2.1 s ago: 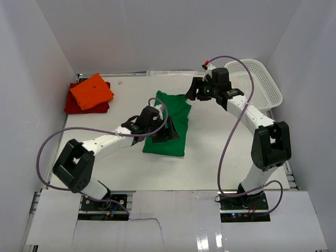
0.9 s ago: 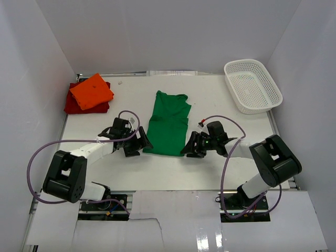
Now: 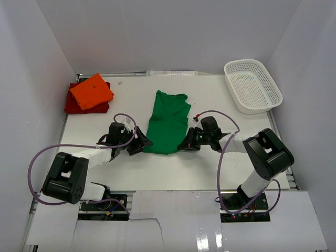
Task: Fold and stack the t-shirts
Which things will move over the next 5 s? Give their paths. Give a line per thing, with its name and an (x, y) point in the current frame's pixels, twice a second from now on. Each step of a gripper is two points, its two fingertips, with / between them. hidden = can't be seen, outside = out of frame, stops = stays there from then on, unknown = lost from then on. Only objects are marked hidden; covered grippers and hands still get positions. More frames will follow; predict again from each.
green t-shirt: (168, 124) (168, 123) (170, 123) (172, 130) (172, 141) (170, 126) (170, 120) (171, 115) (177, 104) (181, 98) (183, 94)
robot's left gripper: (143, 152)/(152, 146) (145, 152)/(152, 147) (153, 153)/(156, 151) (158, 160)/(158, 160) (156, 169)/(156, 169) (153, 136)/(153, 136) (153, 121)/(153, 121) (157, 108)/(157, 108) (167, 87)/(167, 87) (169, 78)/(176, 72) (172, 87)/(181, 85)
robot's right gripper: (178, 148)/(178, 148) (178, 142)/(178, 142) (181, 146)/(181, 146) (188, 154)/(188, 154) (195, 164)/(195, 164) (188, 138)/(188, 138) (185, 130)/(185, 130) (188, 121)/(188, 121) (194, 103)/(194, 103) (201, 82)/(208, 86) (194, 88)/(197, 88)

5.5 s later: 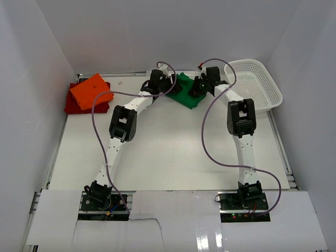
green t-shirt: (185, 91) (181, 110) (175, 133) (170, 155) (166, 169) stops
robot's left gripper: (174, 89)/(183, 88) (166, 91)/(176, 91) (161, 128)/(173, 127) (153, 174)/(167, 173) (146, 172)/(163, 171) (134, 163)/(151, 161) (154, 161)/(160, 162) (155, 173)/(156, 173) (154, 168)/(154, 168) (151, 155)/(152, 155) (143, 153)/(143, 153)
robot's right gripper: (189, 93)/(189, 93) (184, 97)/(184, 97) (185, 133)/(185, 133) (195, 165)/(195, 165) (187, 155)/(187, 155) (180, 157)/(180, 157) (170, 163)/(170, 163) (159, 175)/(159, 175) (158, 177)/(158, 177) stops

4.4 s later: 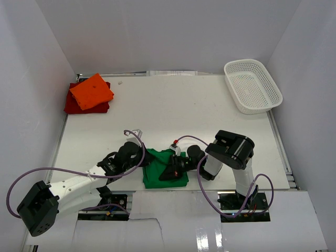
green t-shirt: (165, 169) (165, 168) (165, 168) (165, 168) (165, 166) (165, 165) (165, 165) (165, 165) (170, 161) (147, 111) (129, 85)
robot's left gripper: (153, 157)/(154, 157) (147, 153)/(147, 153) (140, 138)/(141, 138) (149, 150)/(149, 150) (151, 154)/(151, 154) (152, 156)/(160, 155) (142, 158)/(155, 154) (140, 162)/(153, 158) (155, 155)/(157, 155) (132, 85)/(133, 84) (123, 74)/(124, 74)
robot's right gripper: (158, 178)/(158, 178) (158, 178)/(158, 178) (158, 177)/(158, 177) (160, 156)/(160, 156) (159, 156)/(159, 156) (165, 141)/(169, 141) (174, 143)/(184, 140) (178, 144)/(189, 142) (184, 145)/(194, 143) (185, 141)/(195, 138) (186, 140)/(196, 137)

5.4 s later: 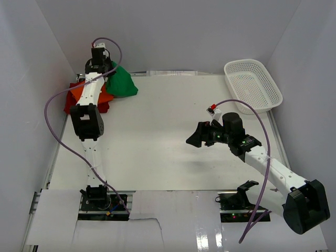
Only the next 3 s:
green t-shirt: (120, 82) (105, 84) (101, 84) (97, 87) (95, 91) stops
robot's left gripper: (111, 72)/(112, 71) (90, 78)/(92, 77) (86, 75)/(87, 74) (79, 85)/(80, 84) (66, 95)/(76, 89) (61, 90)/(75, 81) (76, 95)/(93, 86)
robot's right gripper: (186, 140)/(196, 138) (186, 143)/(195, 141) (186, 144)/(195, 142) (185, 145)/(195, 144) (184, 145)/(193, 144) (184, 146)/(193, 144) (183, 142)/(193, 139)

